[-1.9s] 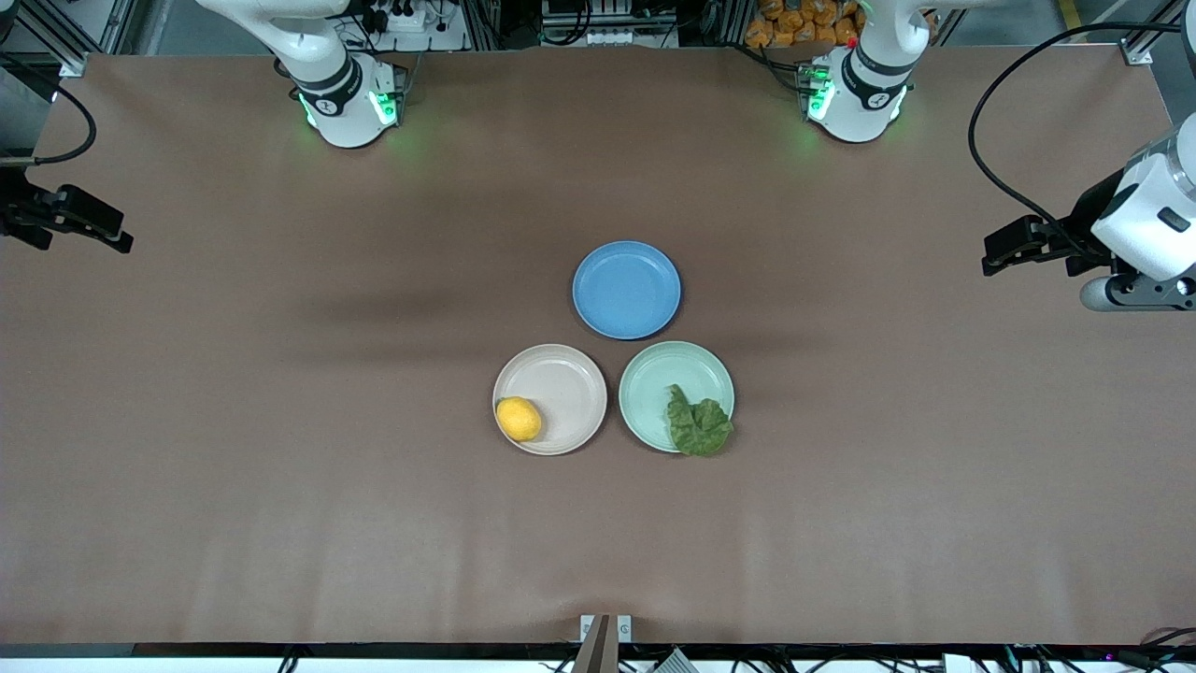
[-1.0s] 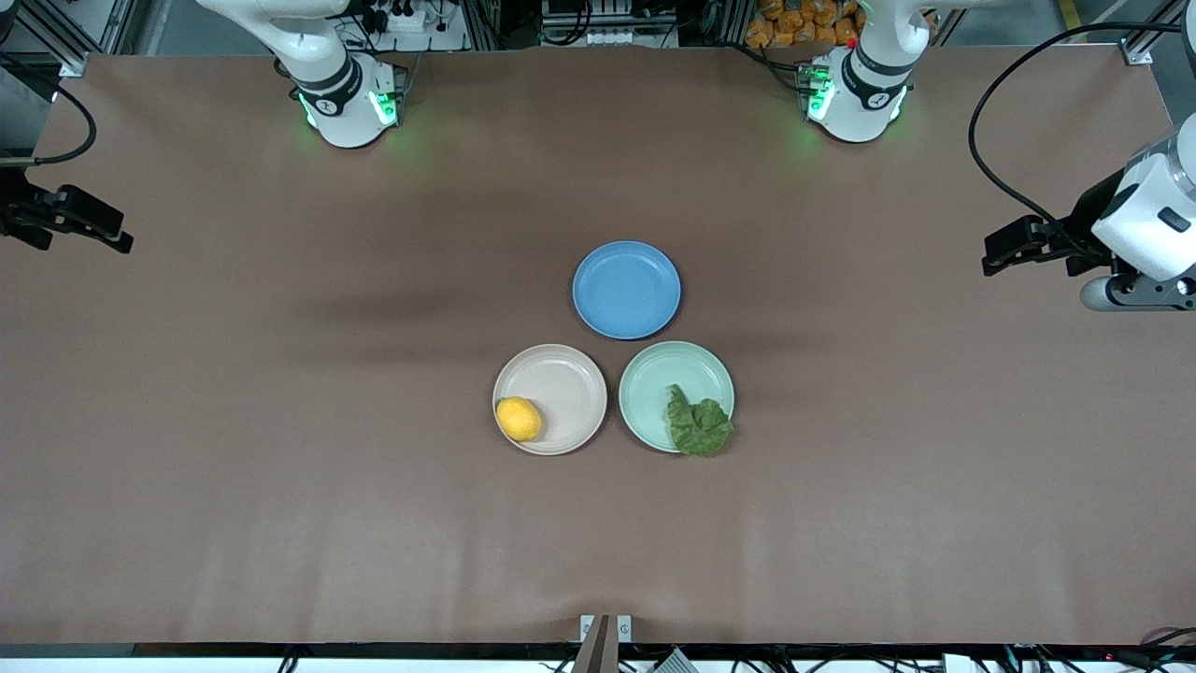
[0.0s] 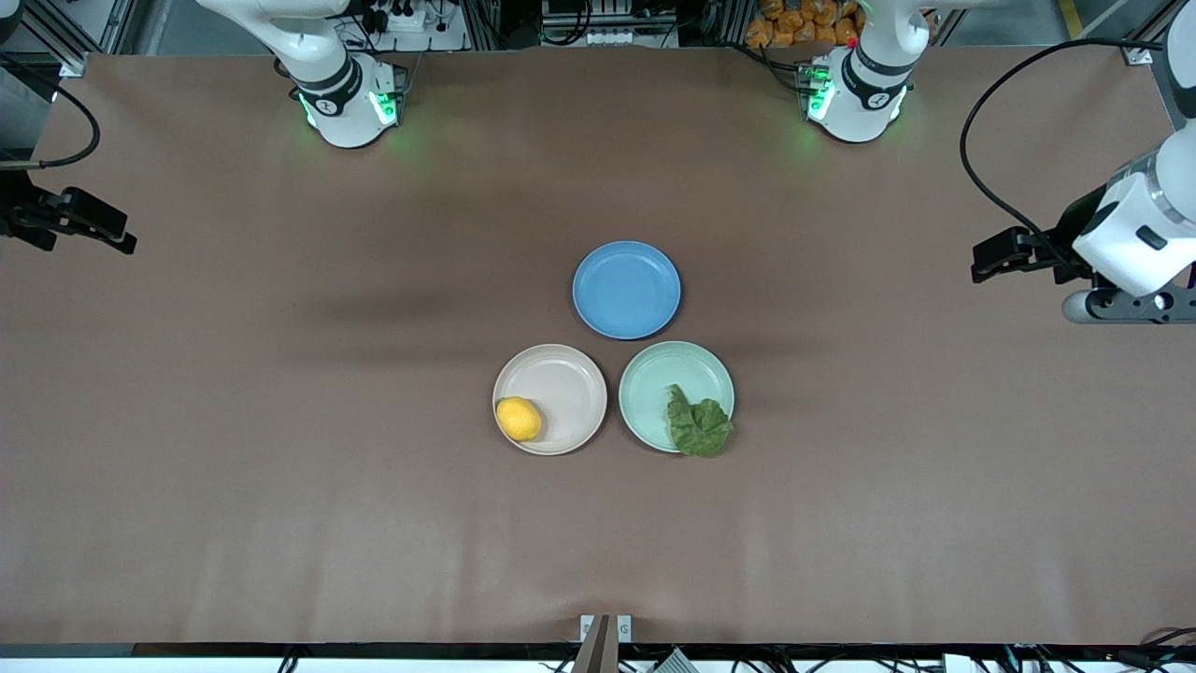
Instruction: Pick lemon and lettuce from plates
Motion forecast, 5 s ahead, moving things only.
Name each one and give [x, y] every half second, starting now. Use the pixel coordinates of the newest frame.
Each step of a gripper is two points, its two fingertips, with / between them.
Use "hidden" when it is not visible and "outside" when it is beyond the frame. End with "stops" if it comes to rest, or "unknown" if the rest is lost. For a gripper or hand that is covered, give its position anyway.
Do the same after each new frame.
robot's left gripper: [976, 277]/[1052, 277] [945, 298]/[1018, 300] [882, 328]/[950, 328] [810, 364]/[873, 362] [747, 397]/[805, 392] [689, 416]/[742, 410] [665, 417]/[714, 413] [660, 417]/[709, 413] [660, 418]/[708, 414] [661, 417]/[706, 413] [681, 419]/[690, 418]
robot's right gripper: [58, 245]/[132, 247] [59, 245]/[132, 248] [111, 273]/[182, 272] [161, 298]/[229, 293] [224, 331]/[288, 321] [318, 386]/[376, 373] [378, 400]/[433, 385] [417, 408]/[471, 391] [453, 412]/[506, 399] [472, 417]/[524, 408] [487, 420]/[538, 413]

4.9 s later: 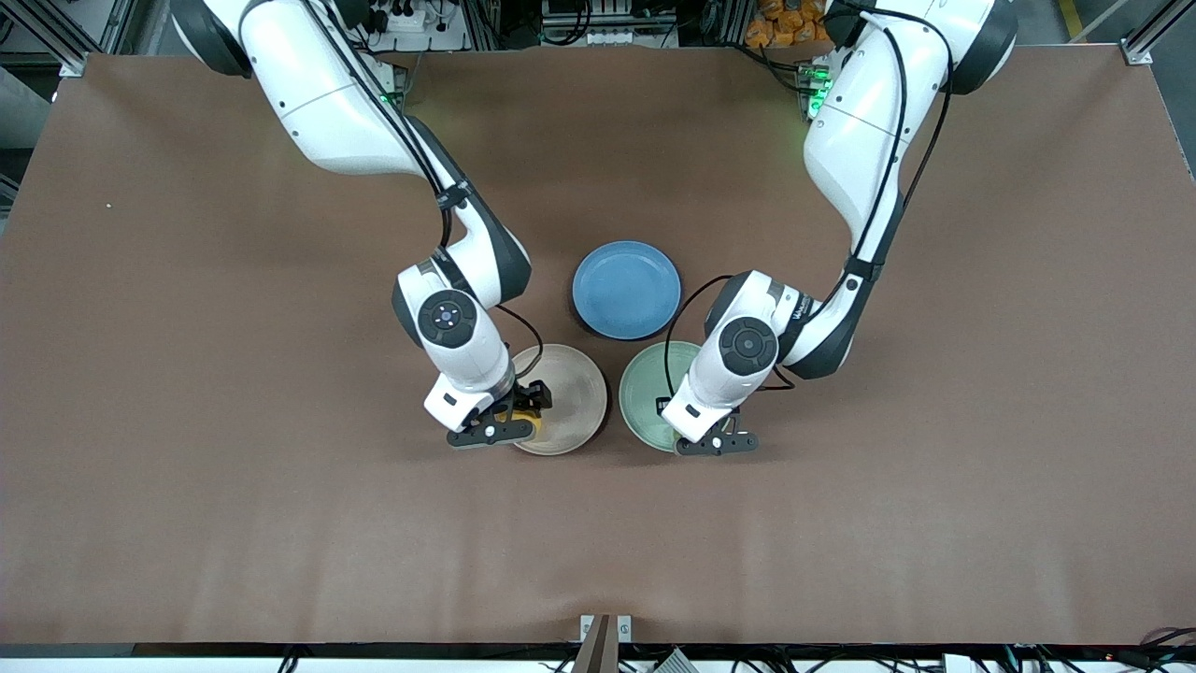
yellow lemon: [520, 419] [519, 419] [509, 422] [500, 426] [471, 433] [392, 449] [284, 443] [226, 413] [228, 410] [244, 408] [259, 403]
green lettuce leaf: hidden hidden hidden hidden hidden [873, 413] [890, 410] [898, 405] [871, 385] stops
robot's left gripper: [677, 419]/[693, 417] [685, 420]/[687, 420] [693, 415]/[695, 415] [725, 413]/[727, 413] [790, 420]/[792, 420] [852, 415]/[855, 414] [886, 406]/[888, 406] [884, 398]/[890, 397] [878, 400]/[922, 396] [879, 406]/[936, 401] [899, 412]/[959, 406]
robot's right gripper: [486, 420]/[536, 413] [492, 421]/[534, 414] [496, 421]/[531, 417] [497, 411]/[533, 411] [451, 431]/[487, 436] [378, 449]/[416, 451] [246, 449]/[288, 448] [196, 413]/[240, 415] [202, 407]/[243, 408] [200, 410]/[241, 405] [243, 405]/[278, 400]

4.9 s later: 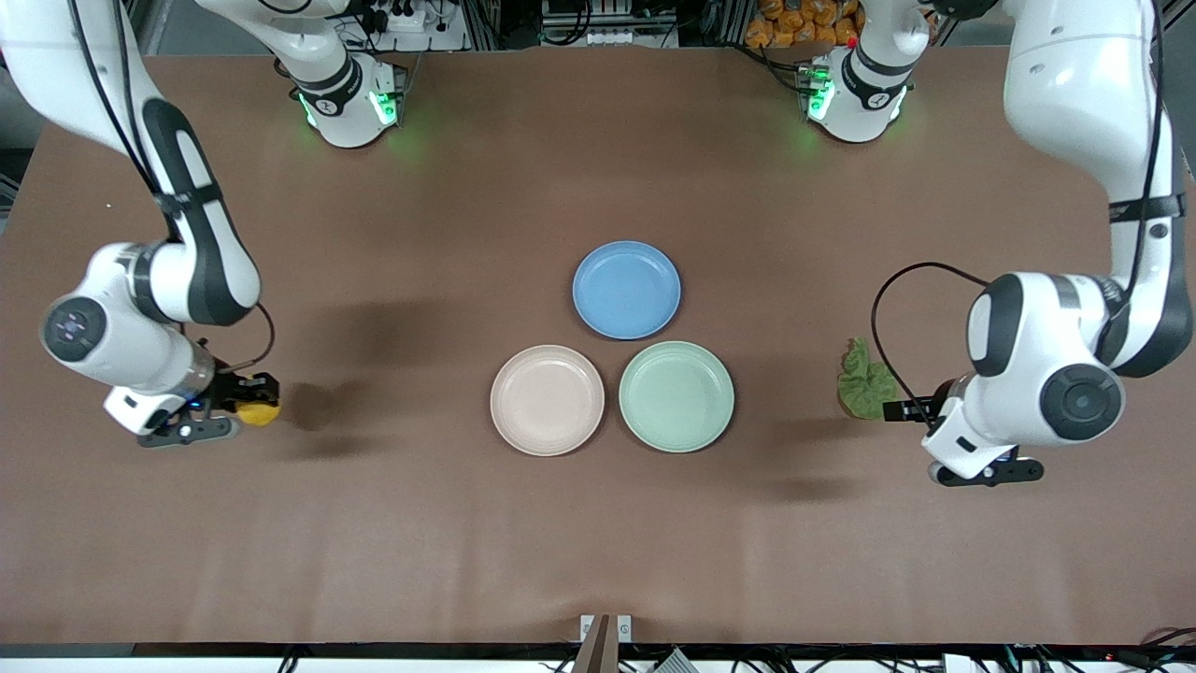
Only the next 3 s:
robot's left gripper: [895, 411]/[954, 406] [913, 410]/[976, 404] [928, 384]/[995, 378] [949, 335]/[1022, 331] [1013, 278]/[1093, 275] [1007, 254]/[1087, 254] [1004, 256]/[1083, 256]
robot's right gripper: [233, 407]/[270, 401] [243, 404]/[277, 400] [251, 402]/[285, 398] [237, 400]/[285, 395] [223, 391]/[273, 384] [156, 350]/[214, 344] [82, 313]/[148, 308]

